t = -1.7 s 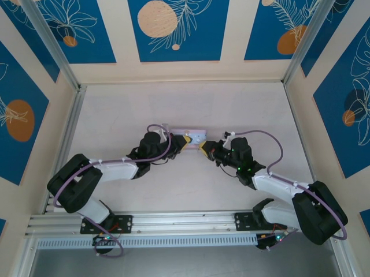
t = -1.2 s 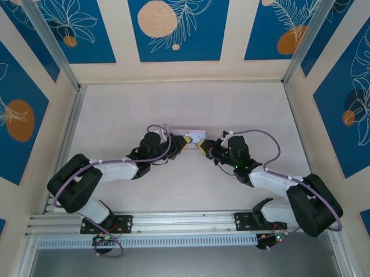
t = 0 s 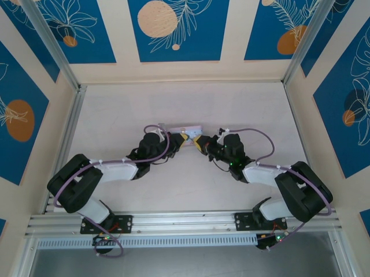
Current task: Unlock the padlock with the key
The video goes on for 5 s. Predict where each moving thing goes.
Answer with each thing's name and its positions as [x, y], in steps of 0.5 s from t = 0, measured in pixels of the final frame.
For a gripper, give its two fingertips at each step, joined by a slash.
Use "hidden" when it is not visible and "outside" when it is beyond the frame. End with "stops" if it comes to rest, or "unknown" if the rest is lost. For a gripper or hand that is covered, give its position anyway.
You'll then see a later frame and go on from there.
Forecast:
blue and pink tin box: [184, 137] [182, 135] [180, 134] [173, 129] [172, 129] [173, 130] [175, 131] [176, 133] [174, 132] [171, 131] [171, 131]
small blue padlock: [186, 137] [185, 136] [183, 135] [175, 123] [174, 123] hidden hidden hidden hidden [173, 146] [173, 146]
small keys on a ring: [192, 141] [190, 139] [188, 138] [193, 134] [200, 133] [209, 135] [217, 137] [226, 140] [214, 139] [198, 138] [190, 137]
robot's left gripper: [186, 138]/[186, 138] [186, 137]/[186, 137] [184, 136]/[184, 136] [191, 140]/[191, 140] [174, 138]/[183, 130] [169, 124]/[183, 118] [194, 154]/[210, 152] [185, 153]/[200, 150] [166, 145]/[181, 141] [182, 139]/[190, 134] [185, 135]/[190, 132]
robot's right gripper: [195, 139]/[195, 139] [193, 138]/[193, 139] [190, 137]/[190, 137] [194, 132]/[194, 132] [202, 132]/[202, 132] [213, 132]/[213, 132] [231, 131]/[231, 131] [230, 138]/[230, 138] [220, 141]/[220, 141] [200, 136]/[200, 136] [192, 135]/[192, 135]

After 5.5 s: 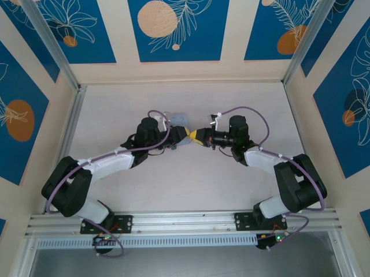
small keys on a ring: [190, 137] [190, 136] [187, 134] [184, 131] [183, 132] [183, 131] [182, 131] [182, 131] [185, 131] [188, 132] [188, 124]
robot's left gripper: [187, 134]/[189, 132] [188, 131]/[188, 131] [184, 130]/[184, 130] [181, 127]/[181, 127] [180, 125]/[180, 125] [180, 125]/[180, 125] [180, 125]/[180, 125] [179, 126]/[179, 126] [179, 126]/[179, 126] [167, 133]/[174, 124] [166, 155]/[180, 152]
robot's right gripper: [191, 135]/[191, 135] [192, 131]/[194, 136] [192, 123]/[193, 127] [187, 125]/[188, 129] [183, 127]/[184, 129] [183, 126]/[183, 128] [182, 128]/[182, 129] [182, 128]/[183, 129] [183, 128]/[183, 128] [188, 128]/[188, 128] [190, 121]/[190, 121]

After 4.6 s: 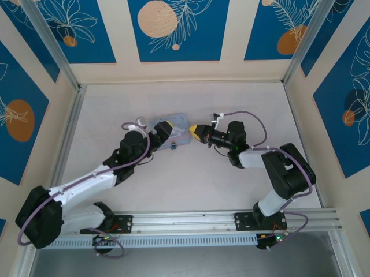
blue and pink tin box: [171, 131] [171, 131] [170, 132] [171, 129] [172, 128] [173, 127] [175, 124] [177, 122] stops
small keys on a ring: [189, 132] [187, 122] [182, 126] stops
robot's left gripper: [163, 134]/[171, 125] [167, 157]/[181, 155] [168, 154]/[181, 156] [172, 147]/[184, 149] [177, 144]/[187, 142] [168, 145]/[180, 143] [170, 141]/[183, 142] [178, 137]/[190, 136] [178, 137]/[186, 133] [179, 138]/[186, 133] [177, 138]/[181, 134]
robot's right gripper: [191, 128]/[191, 129] [188, 120]/[189, 120] [183, 125]/[183, 125] stops

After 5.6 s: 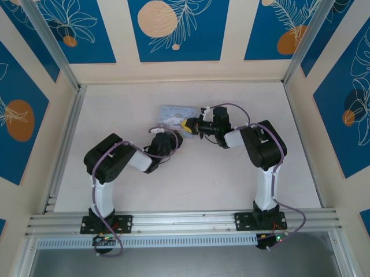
blue and pink tin box: [177, 121] [176, 124] [175, 128] [175, 130] [175, 133] stops
small keys on a ring: [180, 126] [184, 131] [187, 136] [188, 141] [188, 146] [187, 146] [185, 143] stops
robot's left gripper: [177, 138]/[180, 136] [178, 137]/[178, 137] [174, 143]/[174, 143] [176, 139]/[176, 139] stops
robot's right gripper: [182, 125]/[182, 125] [182, 124]/[182, 125] [191, 141]/[191, 141] [190, 153]/[190, 153] [189, 147]/[189, 147] [188, 143]/[188, 143] [187, 140]/[187, 141] stops

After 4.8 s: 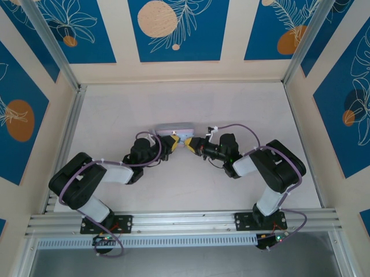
blue and pink tin box: [175, 134] [175, 134] [175, 135] [176, 135] [176, 135] [176, 135] [175, 133] [172, 131] [170, 129] stops
small keys on a ring: [183, 143] [183, 142] [183, 142] [183, 144] [184, 146] [183, 147] [181, 145] [179, 144] [177, 143] stops
robot's right gripper: [186, 141]/[186, 141] [186, 140]/[186, 140] [186, 140]/[186, 140] [189, 145]/[189, 145] [187, 148]/[187, 148] [185, 145]/[185, 145] [183, 143]/[183, 143] [180, 143]/[181, 143] [179, 142]/[179, 142] stops

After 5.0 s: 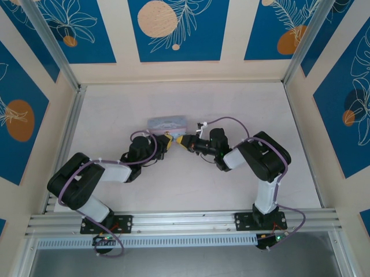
blue and pink tin box: [168, 129] [166, 129] [165, 129] [164, 129] [163, 129] [163, 128] [160, 132] stops
small keys on a ring: [176, 141] [175, 138] [175, 137] [174, 136] [174, 136] [173, 136] [171, 137] stops
robot's left gripper: [172, 139]/[172, 139] [171, 137]/[171, 137] [170, 135]/[170, 135] [170, 136]/[170, 136] [170, 136]/[170, 136] [169, 136]/[169, 136] [166, 137]/[166, 137] stops
robot's right gripper: [177, 140]/[178, 140] [177, 137]/[177, 137] [176, 134]/[176, 134] [176, 135]/[176, 135] [176, 134]/[176, 135] [176, 135]/[176, 135] [173, 135]/[173, 135] [172, 135]/[172, 135] [172, 136]/[172, 136] [169, 135]/[169, 135] [170, 133]/[170, 133]

